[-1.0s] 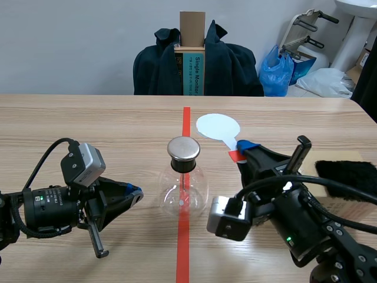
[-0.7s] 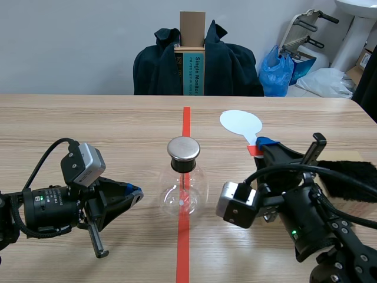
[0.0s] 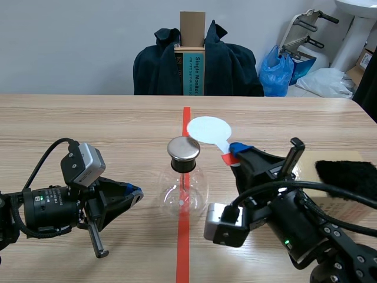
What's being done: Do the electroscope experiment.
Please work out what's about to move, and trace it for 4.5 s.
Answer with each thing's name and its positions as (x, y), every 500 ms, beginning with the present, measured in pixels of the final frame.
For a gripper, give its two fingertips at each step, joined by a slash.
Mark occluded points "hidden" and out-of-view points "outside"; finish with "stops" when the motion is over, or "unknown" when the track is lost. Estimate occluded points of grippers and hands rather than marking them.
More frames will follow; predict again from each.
white paddle with red-taped handle: (213, 136) (180, 152) (185, 149) (225, 132) (258, 154) (291, 175) (296, 181) (300, 188) (303, 192) (303, 192)
robot's left gripper: (138, 191)/(138, 191) (138, 191)/(138, 191) (138, 191)/(138, 191) (138, 191)/(138, 191) (138, 191)/(138, 191) (138, 190)/(138, 190) (84, 208)/(84, 208) (47, 167)/(67, 234) (48, 168)/(67, 236) (50, 170)/(69, 237)
robot's right gripper: (221, 154)/(221, 153) (195, 169)/(195, 169) (199, 167)/(199, 166) (234, 148)/(234, 148) (271, 128)/(272, 127) (299, 196)/(300, 195) (306, 212)/(307, 212) (300, 228)/(318, 189) outside (258, 157)/(326, 114)

